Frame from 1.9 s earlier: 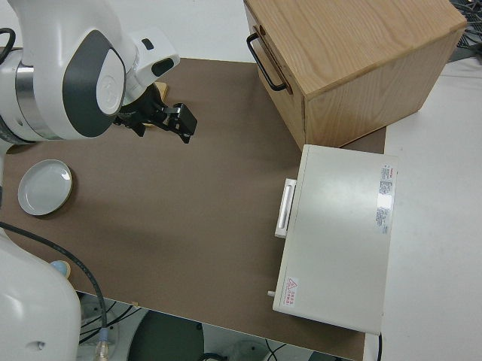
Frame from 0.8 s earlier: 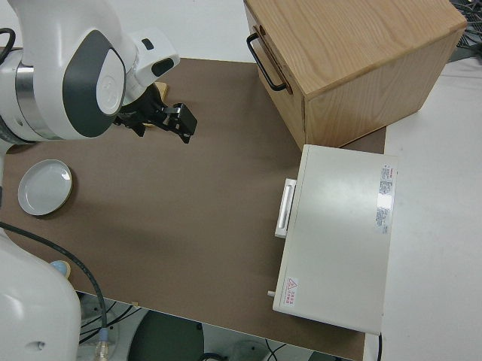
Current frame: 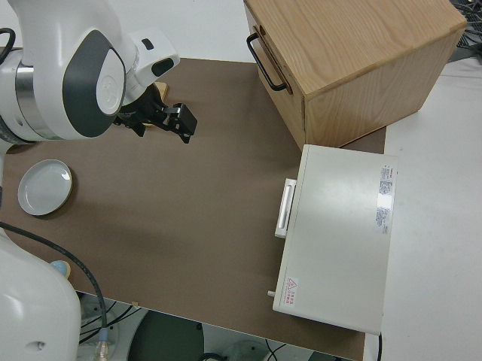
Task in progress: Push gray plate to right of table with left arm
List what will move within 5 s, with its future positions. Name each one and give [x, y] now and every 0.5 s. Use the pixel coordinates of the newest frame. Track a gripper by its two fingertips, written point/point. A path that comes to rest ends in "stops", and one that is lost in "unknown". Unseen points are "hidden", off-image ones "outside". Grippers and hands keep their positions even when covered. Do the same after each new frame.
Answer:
gray plate: [45, 187] [45, 187] [45, 187] [45, 187] [45, 187] [45, 187] [45, 187] [45, 187] [45, 187] [46, 187] [56, 189]
left gripper: outside outside outside outside outside [17, 178]/[0, 183] [23, 185]/[4, 189] [26, 190]/[11, 192] [25, 192]/[19, 193] [25, 192]/[22, 192] [35, 195]/[32, 195]

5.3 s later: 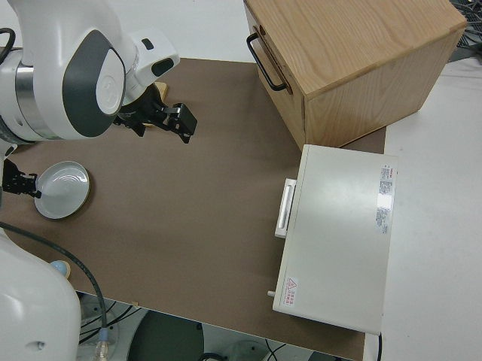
gray plate: [62, 190] [84, 196] [107, 203] [120, 206] [133, 208] [144, 211] stops
left gripper: [40, 196]/[37, 196] [62, 204]/[59, 204] [84, 212]/[81, 212] [97, 214]/[94, 214] [110, 217]/[107, 217] [121, 219]/[117, 219] [126, 219]/[118, 221] [131, 216]/[108, 225] [102, 196]/[76, 205] [70, 174]/[43, 184] outside

